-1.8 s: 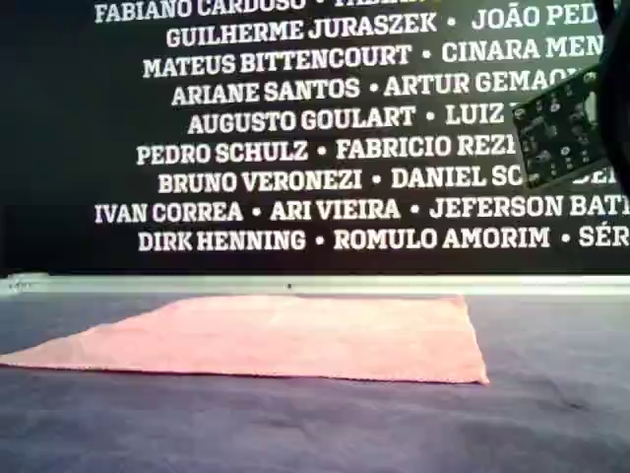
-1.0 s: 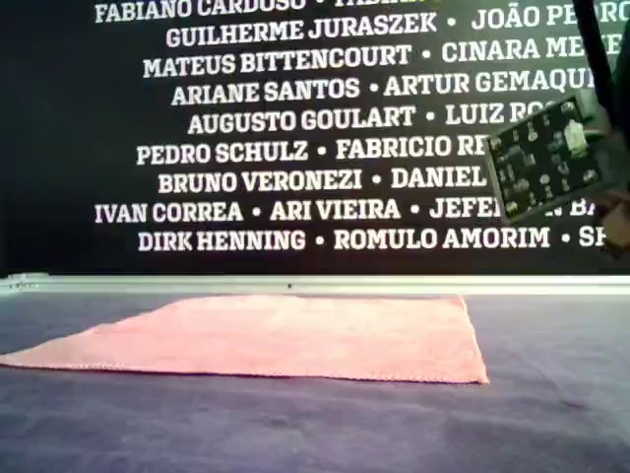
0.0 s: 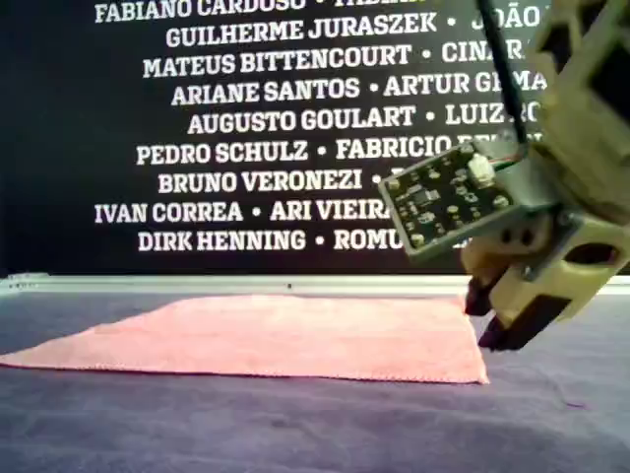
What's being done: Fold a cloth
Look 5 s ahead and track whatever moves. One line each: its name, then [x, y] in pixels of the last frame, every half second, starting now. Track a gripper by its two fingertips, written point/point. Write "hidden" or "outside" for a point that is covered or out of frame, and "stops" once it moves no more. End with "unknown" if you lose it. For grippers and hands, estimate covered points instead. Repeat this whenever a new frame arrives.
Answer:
pink cloth: [280, 337] [277, 334] [277, 331] [278, 328] [278, 330] [276, 330] [271, 337] [267, 335] [261, 329] [285, 310] [287, 308]
left gripper: outside [0, 369]/[8, 332] [12, 366]/[32, 332] [30, 362]/[60, 331] [33, 362]/[60, 333] [35, 361]/[49, 343] [22, 365]/[33, 349] [28, 329]/[39, 314] [65, 302]/[75, 289] [149, 310]/[157, 301] [163, 291]/[172, 283]
right gripper: [485, 347]/[470, 312] [466, 376]/[451, 345] [457, 387]/[441, 357] [453, 375]/[438, 346] [453, 370]/[444, 351] [453, 370]/[447, 356] [455, 382]/[450, 367] [449, 336]/[442, 325] [432, 303]/[425, 296] [431, 282]/[425, 277] [432, 279]/[426, 274]

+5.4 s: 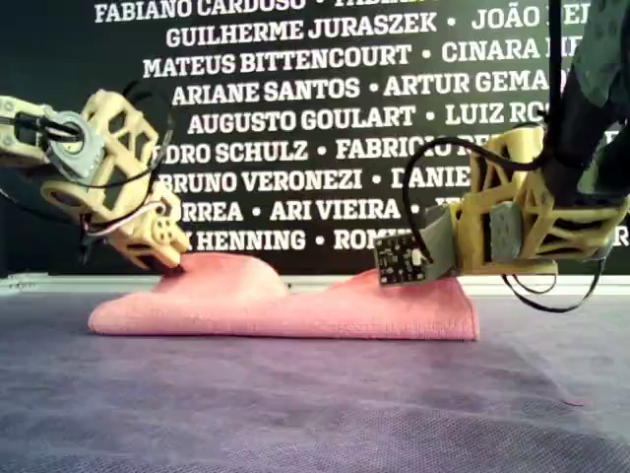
pink cloth: [287, 306] [286, 305] [285, 310] [284, 318] stops
left gripper: [175, 276]/[183, 269] [162, 275]/[171, 268] [159, 282]/[168, 275] [144, 302]/[152, 294] [78, 168]/[88, 156] [15, 28]/[28, 12] outside outside outside outside outside
right gripper: [433, 277]/[427, 272] [431, 275]/[425, 270] [432, 268]/[412, 263] [457, 271]/[430, 262] [505, 165]/[487, 152] [559, 50]/[547, 34] [603, 41]/[578, 28] [600, 159]/[573, 138] [580, 206]/[560, 170] [560, 254]/[546, 203] [526, 294]/[514, 252]

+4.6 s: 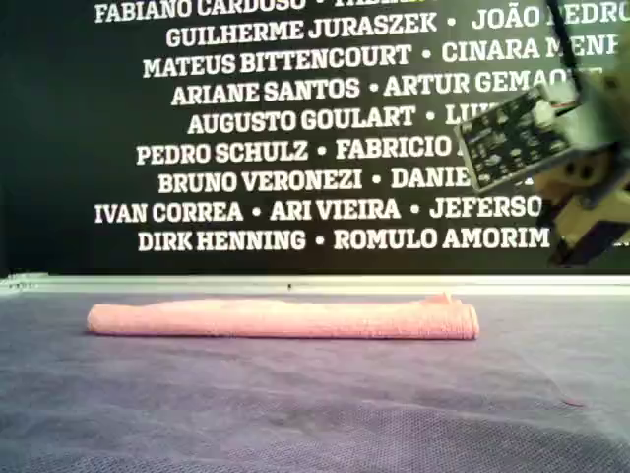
pink cloth: [283, 319] [283, 319] [283, 319] [285, 319] [287, 318] [286, 318] [286, 317] [287, 317] [289, 316] [280, 322] [268, 329]
left gripper: outside outside [80, 343]/[114, 297] [100, 338]/[130, 292] [113, 335]/[140, 291] [116, 334]/[140, 298] [119, 333]/[141, 305] [118, 333]/[134, 312] [116, 334]/[127, 319] [92, 340]/[101, 325] [62, 346]/[70, 331]
right gripper: [556, 263]/[543, 209] [518, 302]/[506, 263] [486, 328]/[475, 300] [476, 329]/[464, 301] [466, 335]/[453, 308] [458, 336]/[447, 313] [450, 336]/[442, 318] [457, 332]/[450, 317] [467, 326]/[461, 313] [475, 331]/[470, 319] [483, 339]/[477, 327]

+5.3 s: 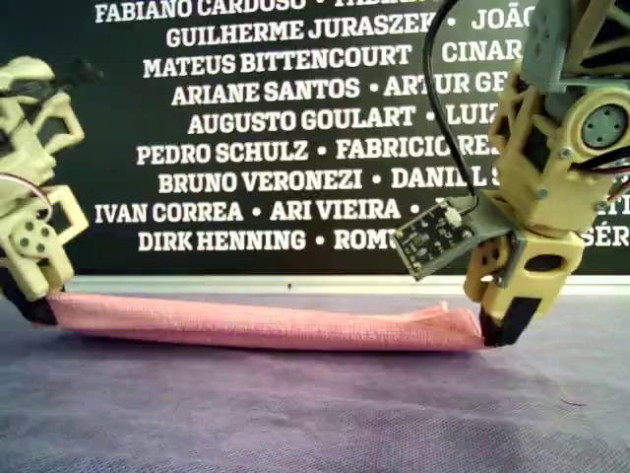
pink cloth: [268, 326] [267, 338] [261, 345] [258, 348] [258, 348] [258, 348] [257, 348] [255, 348] [243, 347] [235, 348] [236, 348]
left gripper: [51, 324]/[62, 307] [38, 354]/[50, 338] [17, 344]/[31, 321] [0, 300]/[18, 266] outside outside outside outside outside outside outside
right gripper: [490, 345]/[484, 333] [510, 337]/[503, 326] [514, 336]/[502, 315] [532, 293]/[510, 251] [546, 258]/[528, 221] [544, 291]/[531, 264] [534, 357]/[508, 301] [510, 374]/[490, 319] [471, 377]/[453, 323] [445, 378]/[430, 333] [447, 374]/[437, 344]

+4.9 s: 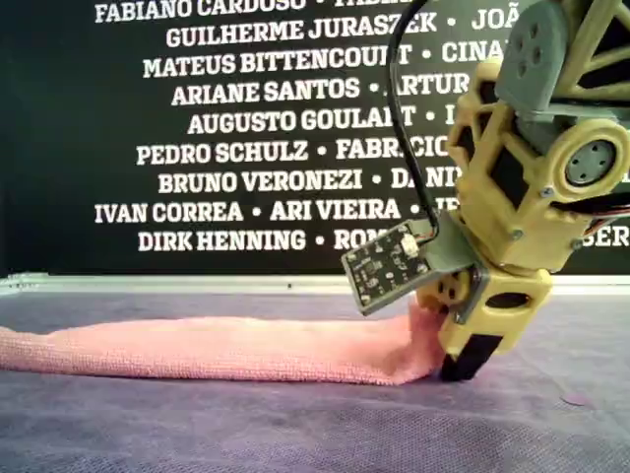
pink cloth: [235, 348] [239, 346] [234, 334] [177, 322] [150, 324] [140, 331] stops
right gripper: [447, 379]/[437, 347] [446, 354]/[437, 334] [338, 277]/[327, 266] [155, 238]/[144, 229] [97, 268]/[82, 252] [87, 314]/[68, 290] [292, 201]/[275, 175] [463, 84]/[448, 62] [540, 61]/[525, 50] [623, 200]/[612, 182] [628, 302]/[626, 286]

